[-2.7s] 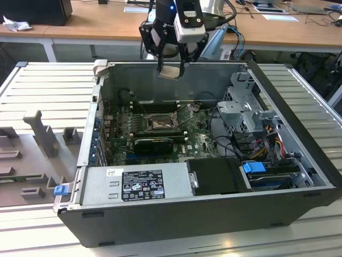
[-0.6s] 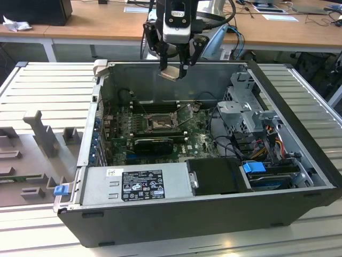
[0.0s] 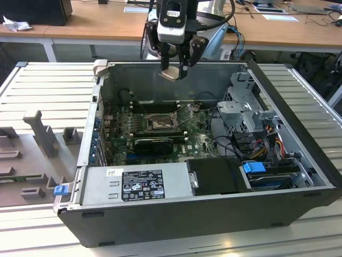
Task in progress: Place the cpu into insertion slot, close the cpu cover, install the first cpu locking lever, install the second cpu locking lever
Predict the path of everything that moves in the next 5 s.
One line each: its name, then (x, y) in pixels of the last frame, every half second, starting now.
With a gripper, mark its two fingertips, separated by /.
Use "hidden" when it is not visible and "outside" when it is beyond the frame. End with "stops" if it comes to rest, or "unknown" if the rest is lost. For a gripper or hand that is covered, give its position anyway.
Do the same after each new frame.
silver CPU chip: (172, 74) (172, 74) (173, 75) (173, 75) (173, 75) (173, 76) (174, 77) (174, 77) (174, 78) (175, 79) (175, 83)
gripper: (181, 78)/(166, 70) (181, 79)/(167, 71) (181, 79)/(168, 71) (181, 80)/(169, 71) (181, 81)/(170, 72) (180, 82)/(171, 72) (180, 83)/(172, 72) (179, 84)/(173, 73) (178, 84)/(174, 74) (178, 86)/(174, 75) (177, 90)/(174, 79)

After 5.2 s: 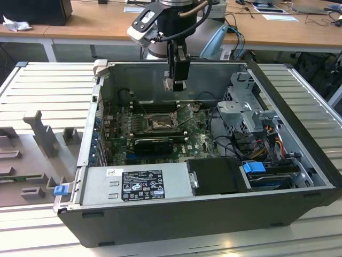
silver CPU chip: (175, 85) (174, 88) (173, 92) (172, 95) (170, 98) (169, 102) (169, 104) (169, 106) (168, 108) (168, 112) (166, 114)
gripper: (177, 91)/(174, 80) (177, 94)/(174, 83) (176, 98)/(173, 87) (174, 101)/(172, 90) (172, 106)/(170, 95) (171, 109)/(169, 98) (171, 111)/(169, 100) (171, 113)/(169, 102) (170, 116)/(169, 105) (170, 120)/(168, 108) (168, 122)/(166, 111)

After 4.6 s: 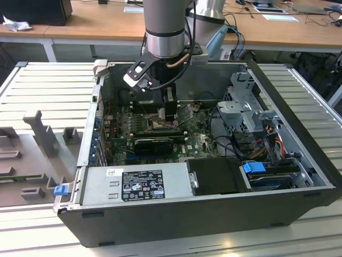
silver CPU chip: (167, 114) (166, 115) (165, 115) (164, 116) (162, 118) (162, 119) stops
gripper: (169, 121)/(168, 109) (167, 122)/(165, 111) (167, 122)/(165, 111) (165, 123)/(163, 112) (163, 124)/(162, 113) (163, 125)/(161, 115) stops

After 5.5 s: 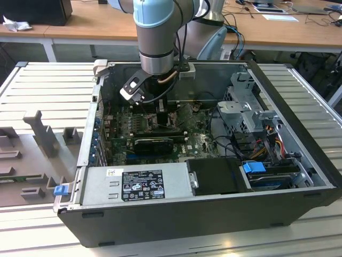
gripper: (162, 128)/(161, 117) (162, 128)/(161, 116) (162, 126)/(161, 115) (161, 122)/(161, 118) (161, 119)/(161, 119) (161, 118)/(161, 118) (161, 116)/(161, 116) (164, 116)/(164, 116) (164, 115)/(164, 115) (165, 114)/(165, 114) (169, 113)/(169, 113)

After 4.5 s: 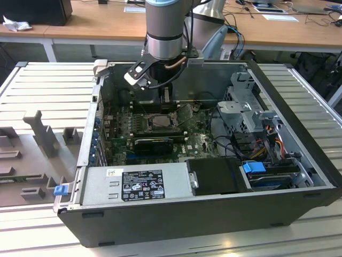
gripper: (165, 114)/(165, 114) (169, 113)/(169, 113) (170, 108)/(170, 108) (180, 107)/(180, 107) (186, 108)/(186, 108) (188, 109)/(188, 109) (191, 109)/(191, 109) (194, 109)/(194, 109) (199, 109)/(199, 109) (199, 112)/(199, 111) (194, 112)/(194, 112)

